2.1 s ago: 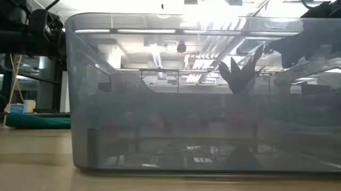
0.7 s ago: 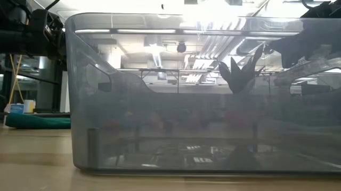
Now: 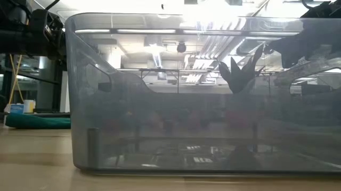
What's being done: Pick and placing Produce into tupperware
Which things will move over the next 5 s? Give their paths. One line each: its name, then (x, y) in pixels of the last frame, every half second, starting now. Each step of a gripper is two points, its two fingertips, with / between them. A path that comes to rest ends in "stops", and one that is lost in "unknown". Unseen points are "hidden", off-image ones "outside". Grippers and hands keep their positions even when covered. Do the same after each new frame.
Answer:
robot's right gripper: (269, 47)/(269, 47) (269, 47)/(269, 47) (269, 47)/(269, 47) (268, 24)/(268, 24) (260, 50)/(260, 50) (264, 71)/(264, 71) (266, 91)/(266, 91) (270, 98)/(270, 98) (271, 100)/(271, 100) (273, 100)/(273, 100) (275, 97)/(269, 98)

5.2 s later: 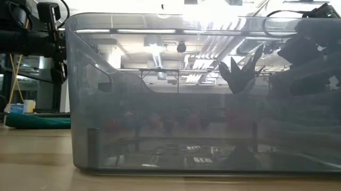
red apple: (231, 119) (231, 119) (231, 119) (231, 119) (231, 119) (231, 119) (231, 119) (231, 118) (226, 94) (225, 49) hidden
robot's right gripper: (273, 100)/(266, 100) (265, 109)/(257, 110) (256, 114)/(248, 114) (239, 119)/(234, 119) (228, 123)/(225, 123) (228, 124)/(224, 123) (229, 125)/(225, 124) (228, 125)/(226, 124) (220, 106)/(218, 108) (217, 45)/(215, 52) outside

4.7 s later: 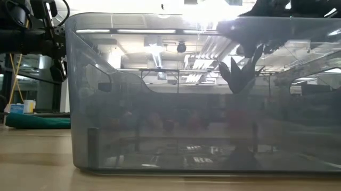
red apple: (228, 27) hidden hidden hidden hidden hidden hidden hidden (200, 26) (192, 53) (174, 63)
robot's left gripper: (92, 45)/(92, 45) (92, 44)/(92, 44) (92, 44)/(92, 44) (90, 43)/(90, 43) (90, 43)/(90, 43) (89, 41)/(89, 41) stops
robot's right gripper: (223, 22)/(220, 31) outside outside outside outside outside outside outside/(194, 6) (212, 23)/(202, 40) (201, 54)/(191, 68) (179, 65)/(172, 76)

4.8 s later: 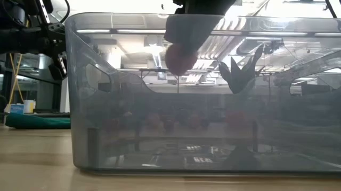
red apple: (181, 59) (163, 70) (152, 81) (149, 90) (147, 99) (143, 119) (154, 126) (145, 125) (142, 125) (145, 125) (145, 126)
robot's right gripper: (189, 58)/(180, 69) (168, 76)/(162, 85) (157, 77)/(152, 86) (151, 82)/(146, 91) (151, 100)/(146, 107) (157, 99)/(150, 109) (160, 100)/(153, 111) (164, 76)/(159, 87) (172, 63)/(169, 72) (165, 30)/(167, 39) outside

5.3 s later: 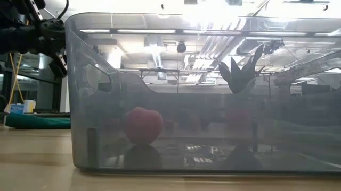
robot's left gripper: (84, 37)/(84, 37) (82, 35)/(82, 35) (78, 33)/(78, 33) (73, 16)/(73, 16) (79, 21)/(79, 21) (87, 31)/(87, 31) (81, 53)/(81, 53) (89, 70)/(89, 69) (97, 80)/(94, 74) (103, 97)/(100, 91) (104, 100)/(102, 94)
robot's right gripper: outside outside outside outside (214, 3)/(214, 3) (214, 5)/(214, 5) (216, 14)/(216, 14) (217, 14)/(217, 14) (217, 13)/(217, 13) (218, 14)/(218, 14) (220, 15)/(220, 15)

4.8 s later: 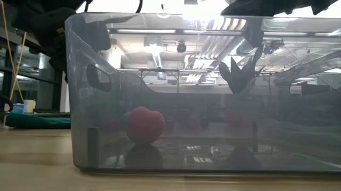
robot's left gripper: (104, 99)/(102, 94) (103, 104)/(101, 99) (110, 113)/(108, 109) (110, 122)/(108, 119) (111, 122)/(110, 120) (110, 125)/(109, 124) (106, 129)/(104, 130) (109, 128)/(109, 127) (109, 127)/(109, 127) (109, 127)/(109, 127) (115, 121)/(115, 120)

